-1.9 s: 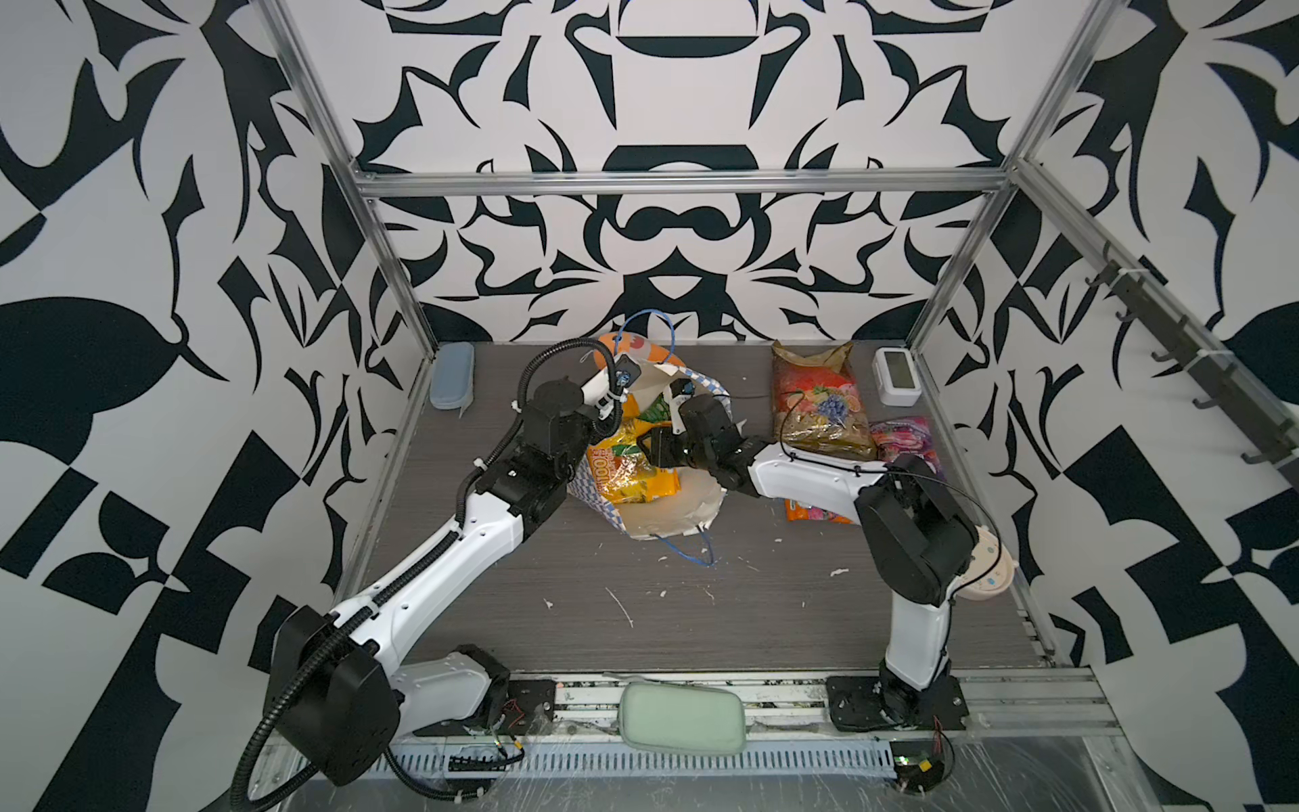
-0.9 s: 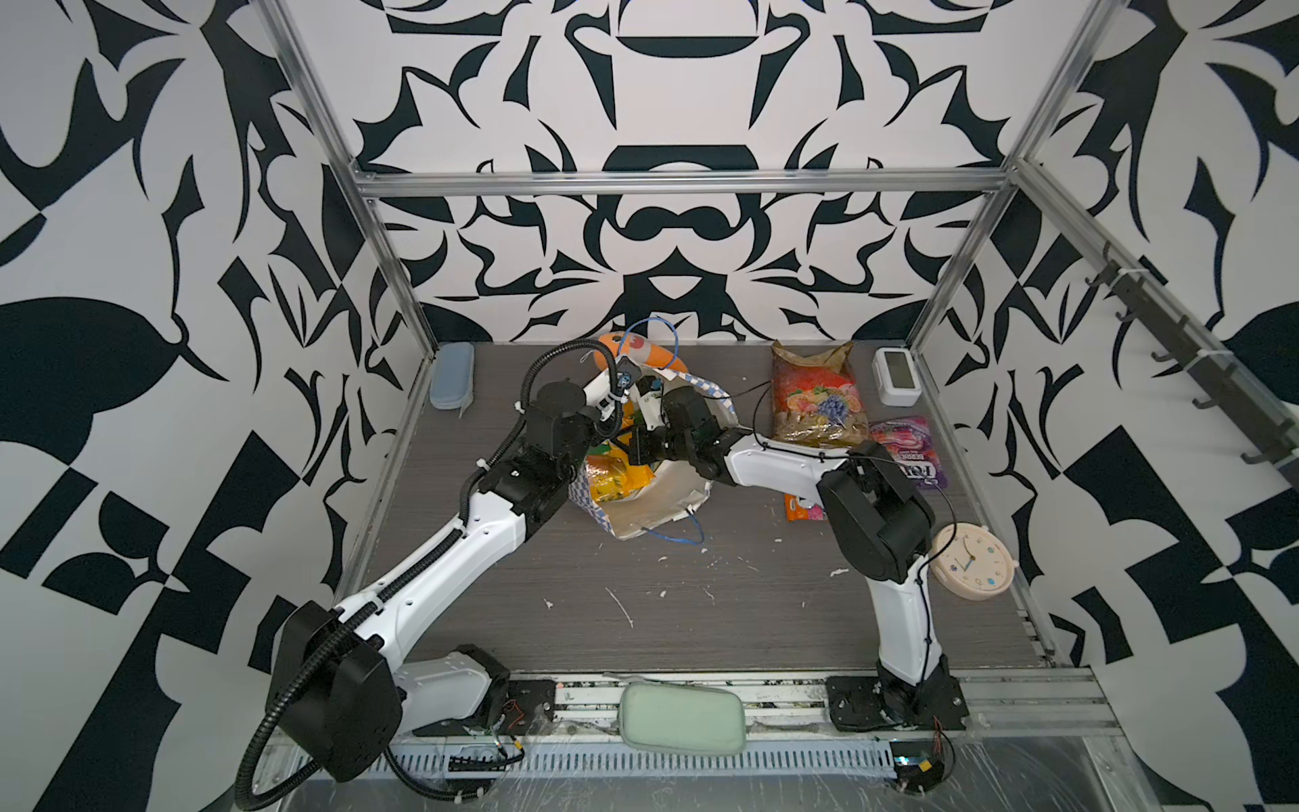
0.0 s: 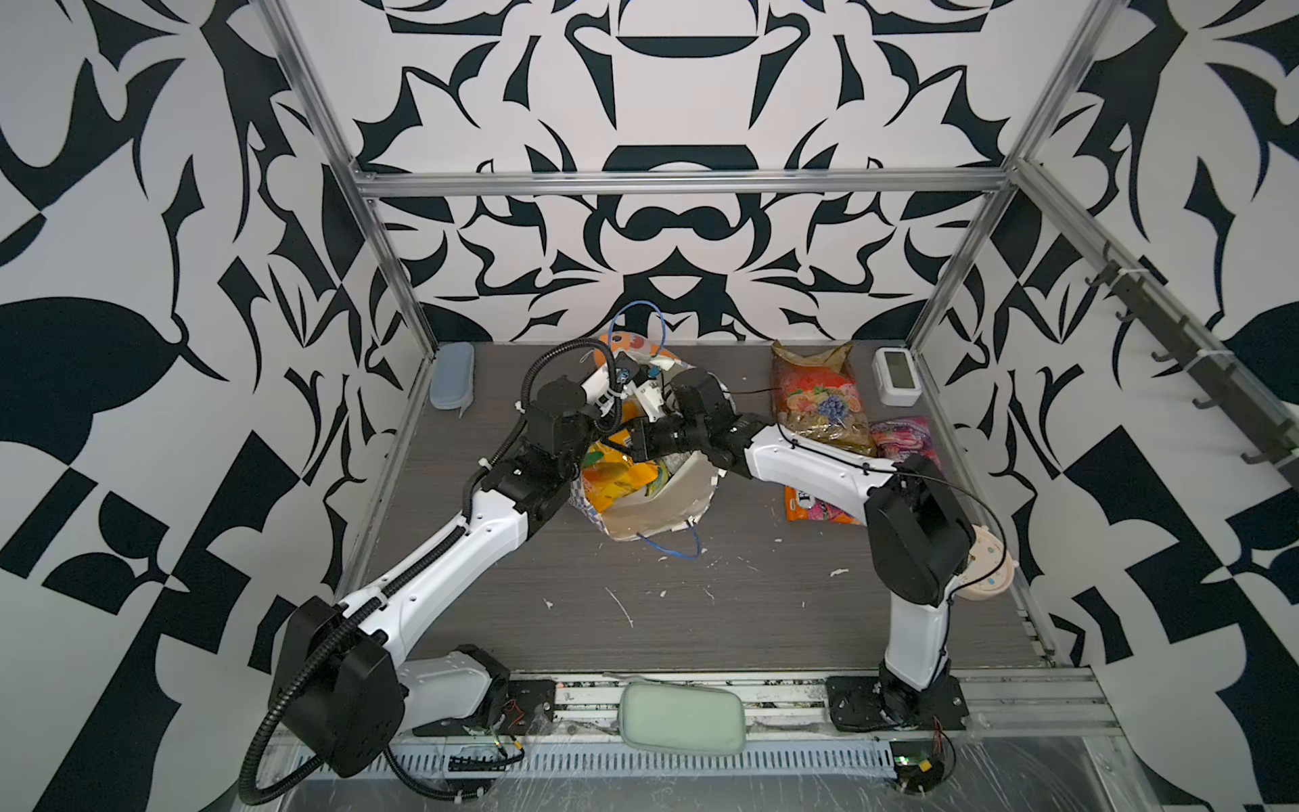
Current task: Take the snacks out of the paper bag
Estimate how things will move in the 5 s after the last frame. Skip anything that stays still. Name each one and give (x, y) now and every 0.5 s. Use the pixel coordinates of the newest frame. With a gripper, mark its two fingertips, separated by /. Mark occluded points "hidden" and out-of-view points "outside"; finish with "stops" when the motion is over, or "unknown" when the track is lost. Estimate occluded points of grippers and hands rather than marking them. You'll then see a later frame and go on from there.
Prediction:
large yellow snack packet: (623, 463) (627, 464) (629, 465) (627, 467) (631, 464) (636, 460) (647, 445) (684, 422) (764, 430) (821, 518) (833, 546)
right gripper: (605, 434)/(615, 451) (601, 443)/(610, 455) (599, 448)/(607, 458) (601, 447)/(609, 457) (610, 434)/(617, 443) (619, 421)/(626, 430) (640, 411)/(646, 419) (689, 392)/(694, 402) (772, 401)/(776, 412) (827, 484)/(831, 493) (844, 513)/(850, 521)

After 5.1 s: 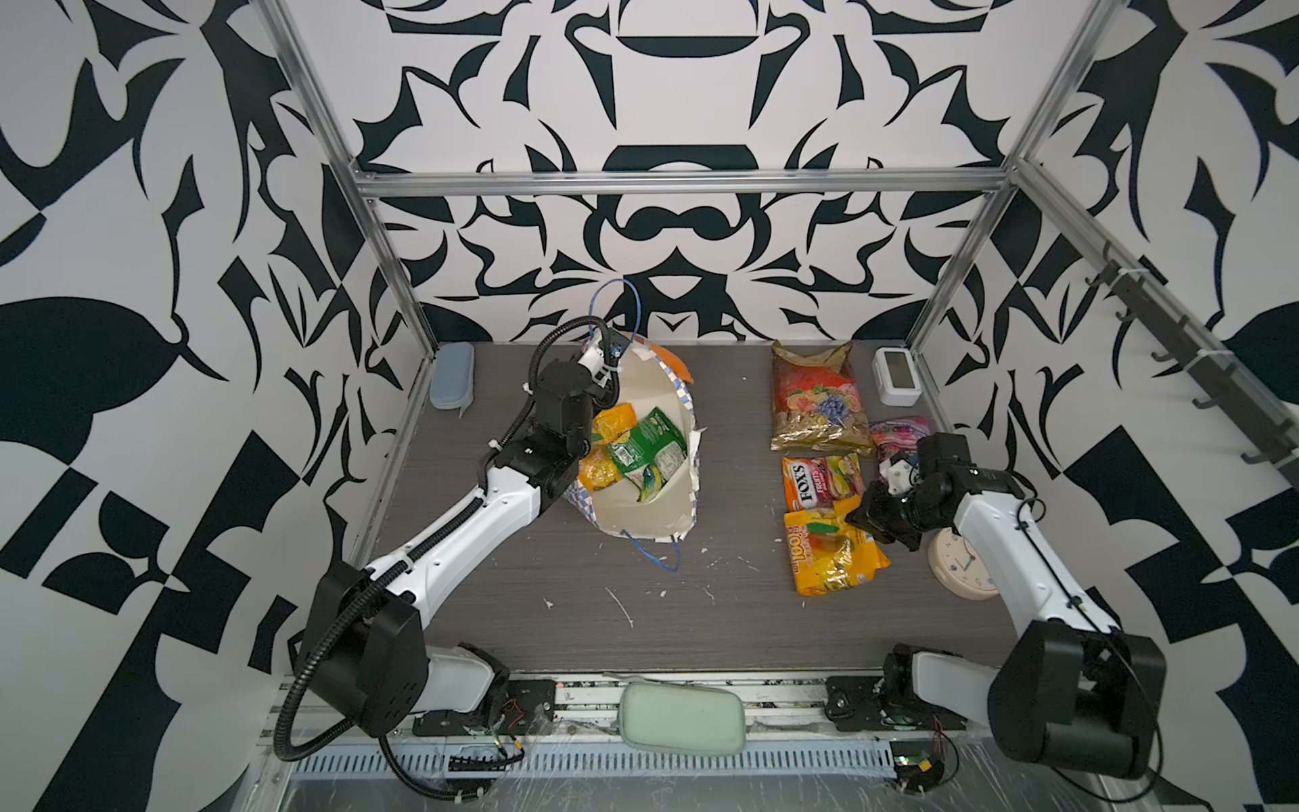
paper bag: (637, 441) (637, 441) (637, 441) (637, 441) (639, 441) (649, 443) (656, 443) (657, 444) (662, 440) stops
large yellow snack packet: (834, 548) (848, 548) (859, 548) stops
green snack packet: (649, 451) (649, 451) (649, 451) (649, 451) (652, 450) (661, 449) (666, 449) (671, 440) (678, 433) stops
left gripper: (609, 337)/(617, 341) (609, 336)/(617, 340) (609, 335)/(617, 339) (609, 335)/(617, 339) (613, 335)/(621, 339) (621, 338)/(629, 342) (631, 343)/(639, 347) stops
right gripper: (846, 516)/(852, 524) (863, 504)/(873, 518) (872, 494)/(883, 512) (853, 494)/(861, 512) (848, 495)/(858, 514) (761, 425)/(772, 450) (631, 449)/(645, 475) (621, 462)/(637, 485) (616, 456)/(632, 476) (613, 445)/(627, 463) (621, 428)/(635, 443)

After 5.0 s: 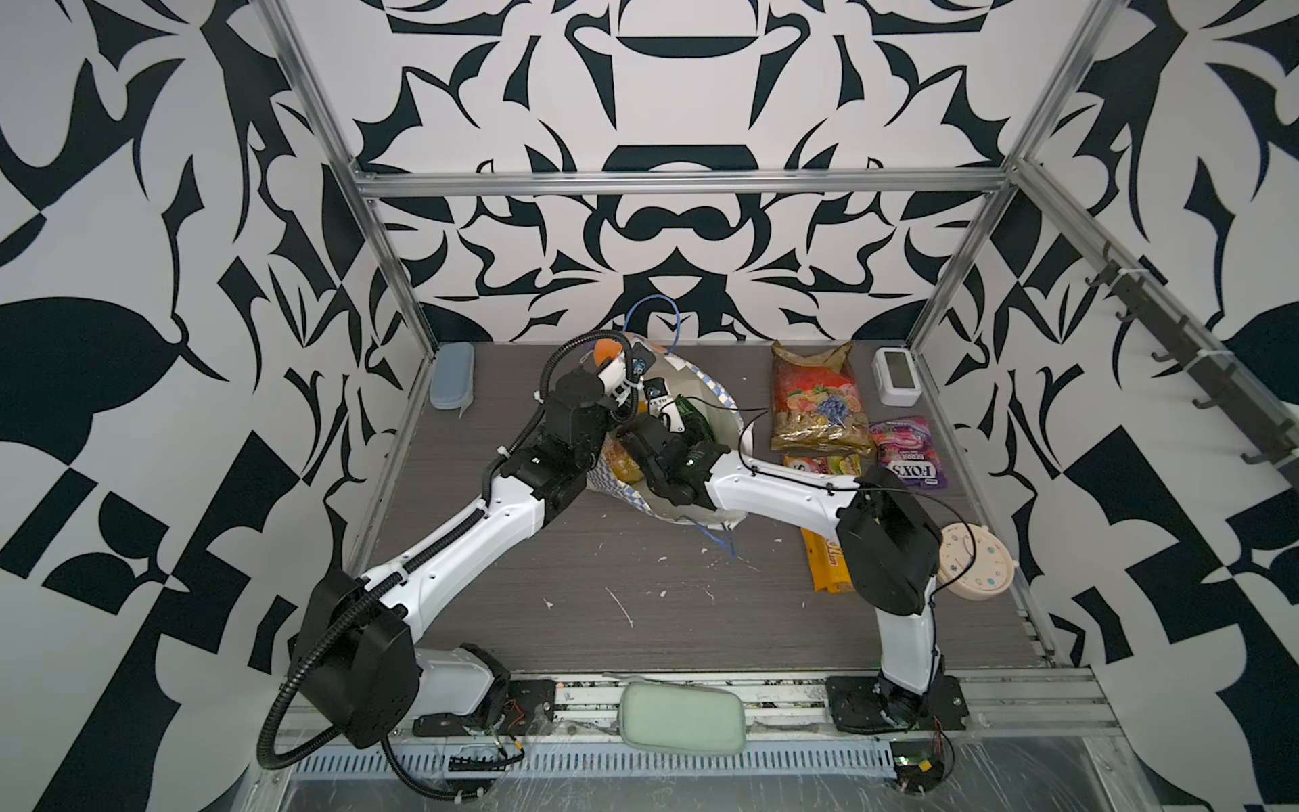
green snack packet: (684, 428) (684, 428) (688, 427) (694, 426) (700, 426) (700, 418) (696, 414) (676, 406) (680, 404) (706, 408) (782, 364)
right gripper: (621, 428)/(635, 443) (627, 434)/(641, 447) (617, 443)/(632, 453) (632, 430)/(648, 434) (662, 410)/(676, 406) (675, 403)/(686, 399) (678, 400)/(686, 398) (672, 412)/(678, 418) (674, 402)/(680, 408) (706, 408)/(712, 414) (782, 364)/(787, 372)

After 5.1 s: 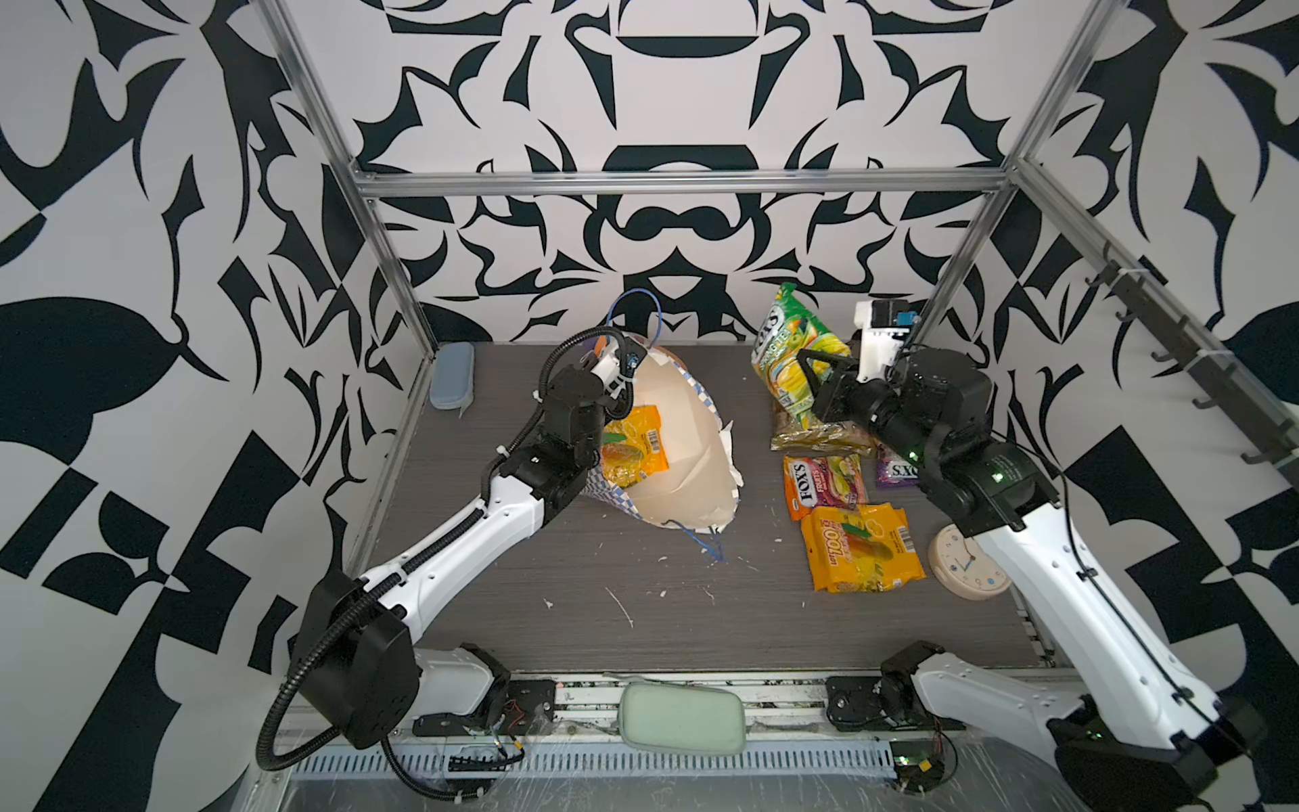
green snack packet: (798, 355) (786, 382) (759, 400) (753, 422) (757, 394) (747, 402) (747, 402) (740, 394) stops
right gripper: (798, 355)/(802, 363) (786, 378)/(790, 386) (757, 406)/(761, 414) (747, 428)/(753, 436) (741, 398)/(747, 406) (737, 398)/(743, 406) (753, 396)/(759, 406) (761, 385)/(767, 404) (755, 380)/(762, 401) (705, 371)/(721, 385) (705, 380)/(724, 391)

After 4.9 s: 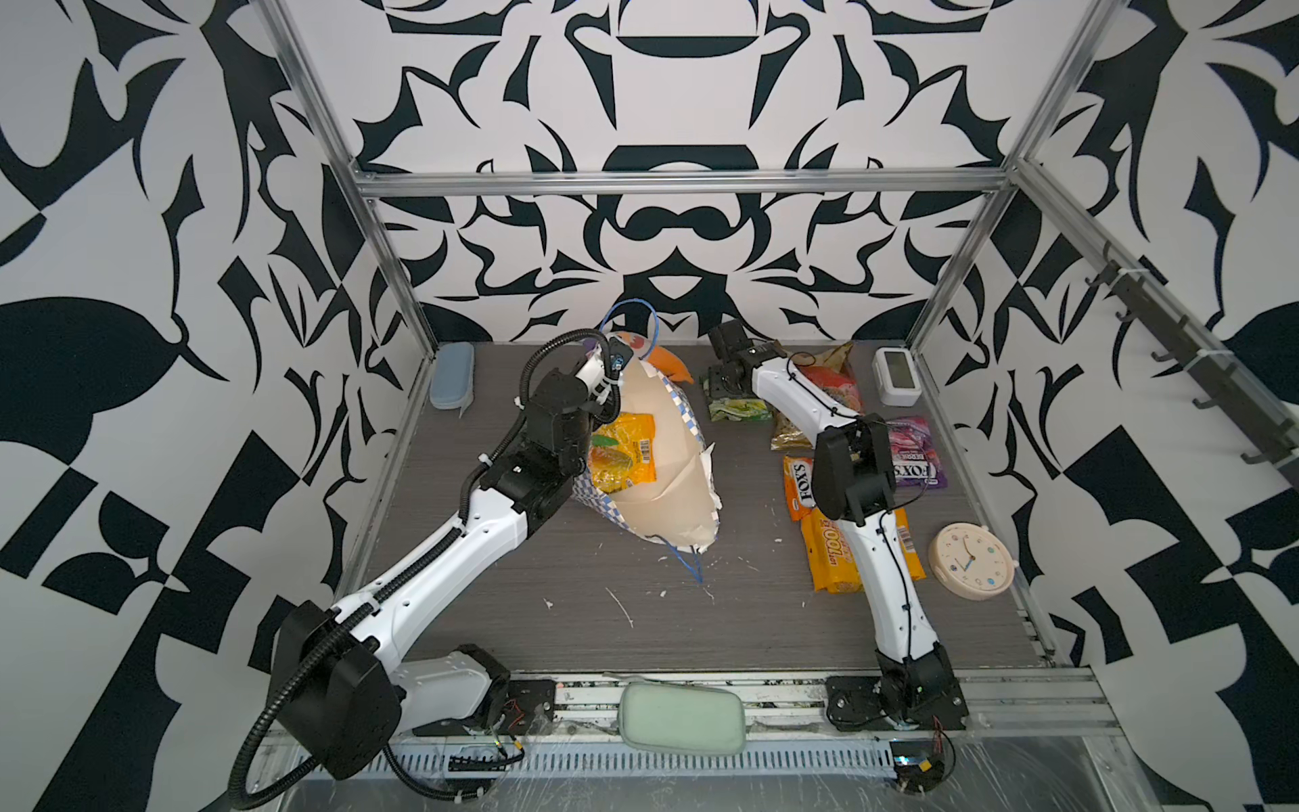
left gripper: (615, 349)/(623, 353) (615, 349)/(623, 353) (615, 349)/(623, 353) (615, 349)/(623, 353) (615, 351)/(623, 355) (618, 354)/(626, 358) (622, 356)/(630, 360) (627, 365)/(636, 369) stops
right gripper: (706, 380)/(725, 390) (702, 384)/(721, 394) (714, 396)/(735, 408) (721, 365)/(737, 380) (674, 432)/(692, 461) (664, 440)/(679, 468) (654, 448)/(665, 474) (646, 441)/(654, 465) (641, 428)/(647, 449) stops

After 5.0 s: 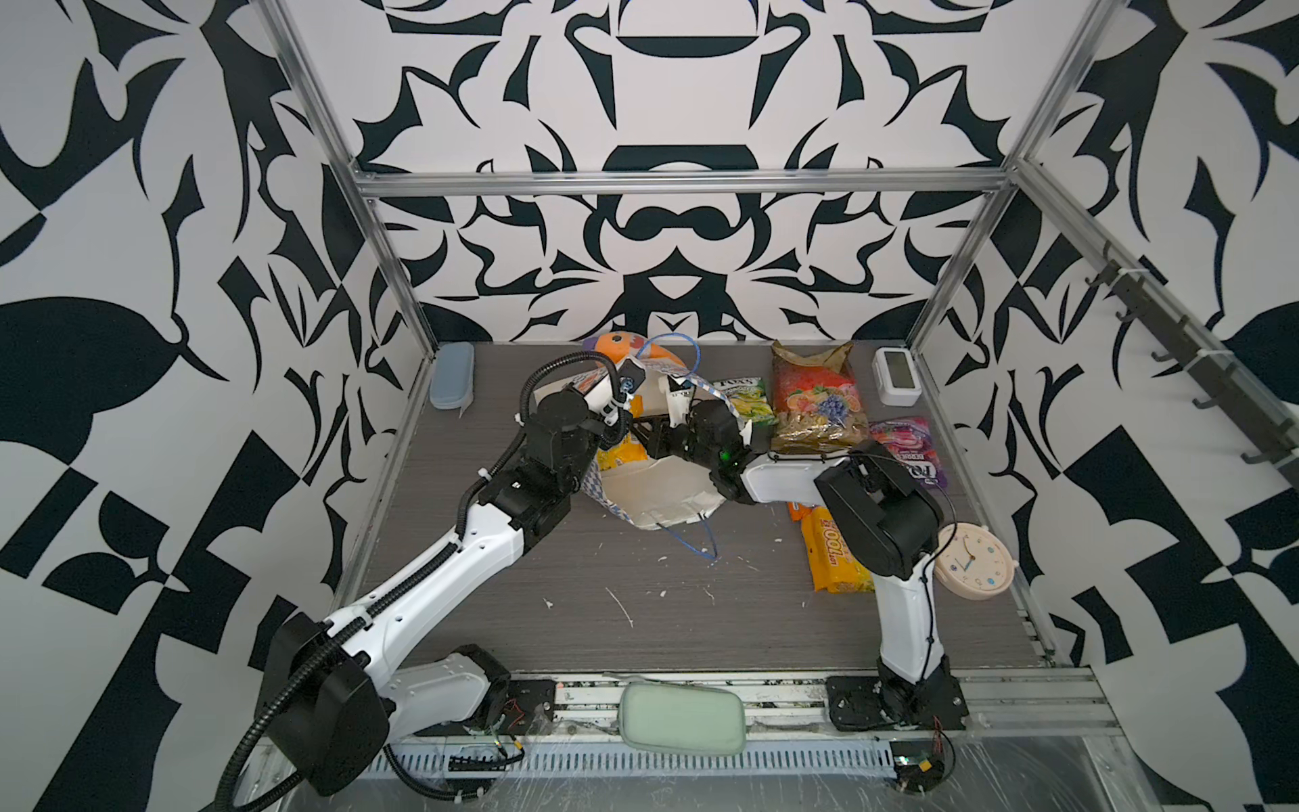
small yellow snack packet: (625, 436) (621, 436) (618, 435) (616, 437) (619, 446) (626, 459) (624, 460) (627, 458) (637, 457) stops
right gripper: (631, 424)/(643, 449) (625, 427)/(636, 450) (618, 430)/(629, 452) (617, 433)/(627, 455) (623, 437)/(636, 462) (634, 441)/(650, 472) stops

